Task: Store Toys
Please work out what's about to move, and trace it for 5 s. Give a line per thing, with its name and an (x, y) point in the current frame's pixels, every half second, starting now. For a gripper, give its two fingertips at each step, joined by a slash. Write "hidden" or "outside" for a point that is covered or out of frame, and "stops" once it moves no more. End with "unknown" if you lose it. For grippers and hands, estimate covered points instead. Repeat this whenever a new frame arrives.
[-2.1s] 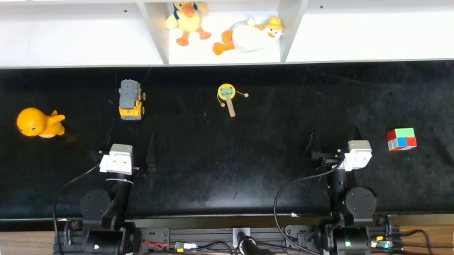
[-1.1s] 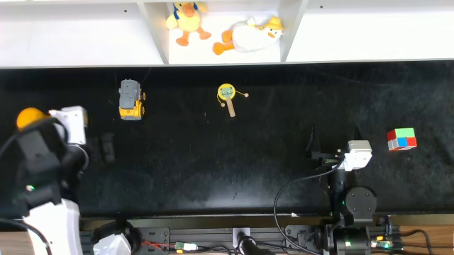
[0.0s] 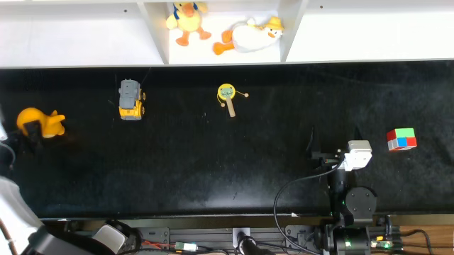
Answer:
orange rubber toy figure: (40, 123) (40, 123) (40, 123) (40, 123) (35, 113) (32, 99) (32, 79) (33, 58) (34, 44) (37, 35) (42, 37)
robot's left gripper: outside/(38, 123) (9, 131)/(47, 121) (12, 132)/(49, 123) (12, 129)/(48, 120) (30, 122)/(34, 121) (29, 97)/(33, 96) (19, 64)/(23, 64) (24, 46)/(28, 46) (24, 46)/(28, 46) (26, 34)/(30, 34) (32, 41)/(36, 40)

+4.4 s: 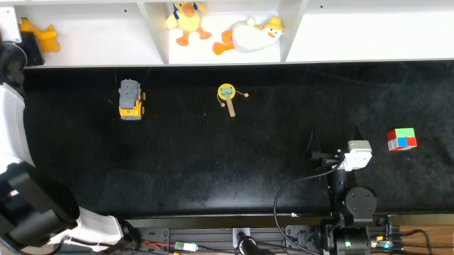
robot's left gripper: (24, 36)/(28, 36) (33, 39)/(37, 39) (27, 40)/(30, 40) (28, 41)/(32, 40) (32, 38)/(36, 38) (18, 37)/(49, 34) (15, 36)/(55, 32) (14, 34)/(54, 30) (10, 30)/(51, 26) (10, 29)/(51, 25) (15, 45)/(56, 40)

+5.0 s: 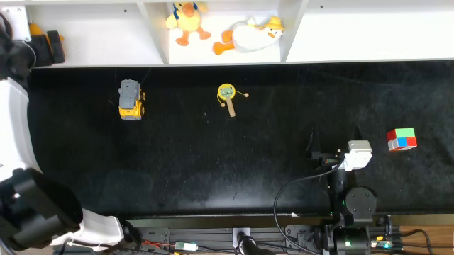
yellow and grey toy truck: (131, 100) (131, 100) (131, 100) (131, 100) (131, 100) (131, 99) (129, 101) (121, 108) (117, 81) (118, 51) (121, 42)
robot's left gripper: (15, 45)/(56, 40) (14, 68)/(58, 63) (69, 128)/(106, 120) (114, 112)/(147, 108) (114, 110)/(144, 105) (121, 108)/(138, 105) (121, 112)/(136, 110) (108, 119)/(124, 116) (107, 92)/(123, 90) (106, 56)/(123, 53) (109, 50)/(130, 47)

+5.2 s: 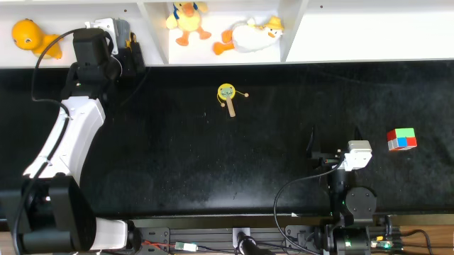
robot's left gripper: (103, 51)/(137, 47) (96, 72)/(133, 69) (90, 108)/(131, 107) (102, 128)/(142, 128) (101, 131)/(139, 130) stops
robot's right gripper: (316, 127)/(356, 126) (316, 127)/(356, 126) (316, 127)/(356, 126) (316, 127)/(356, 126) (316, 127)/(356, 126) (316, 127)/(356, 126) (307, 135)/(343, 140) (258, 148)/(293, 153) (229, 128)/(263, 134) (218, 104)/(251, 107) (216, 113)/(248, 111)

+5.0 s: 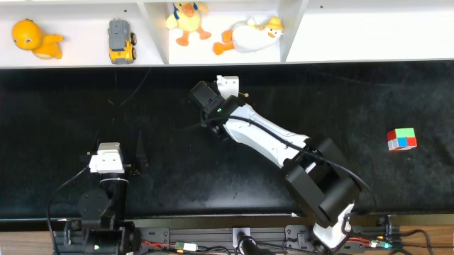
yellow rattle drum with wooden handle: (229, 98) (229, 98) (229, 98) (230, 99) (231, 100) hidden hidden (328, 45) (319, 36) (314, 31) (313, 30)
robot's right gripper: (216, 113)/(248, 111) (217, 113)/(249, 109) (222, 114)/(243, 110) (230, 112)/(234, 112) (235, 116)/(238, 115) (290, 117)/(293, 118) (321, 116)/(325, 117) (334, 73)/(338, 73) (319, 47)/(323, 47) (302, 52)/(335, 46) (327, 99)/(366, 96)

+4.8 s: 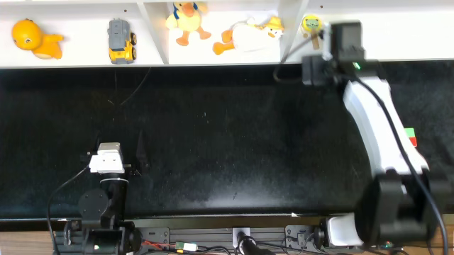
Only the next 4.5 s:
multicoloured puzzle cube: (402, 140) (402, 140) (402, 140) (402, 140) (402, 140) (402, 140) (401, 139) (400, 135) (419, 97) (413, 53)
robot's right gripper: (314, 72)/(351, 67) (332, 111)/(373, 109) (343, 108)/(384, 111) (395, 149)/(436, 148) (387, 149)/(422, 144) (387, 148)/(420, 144) (394, 142)/(412, 141) (393, 140)/(411, 140) (410, 103)/(430, 101) (407, 55)/(427, 51)

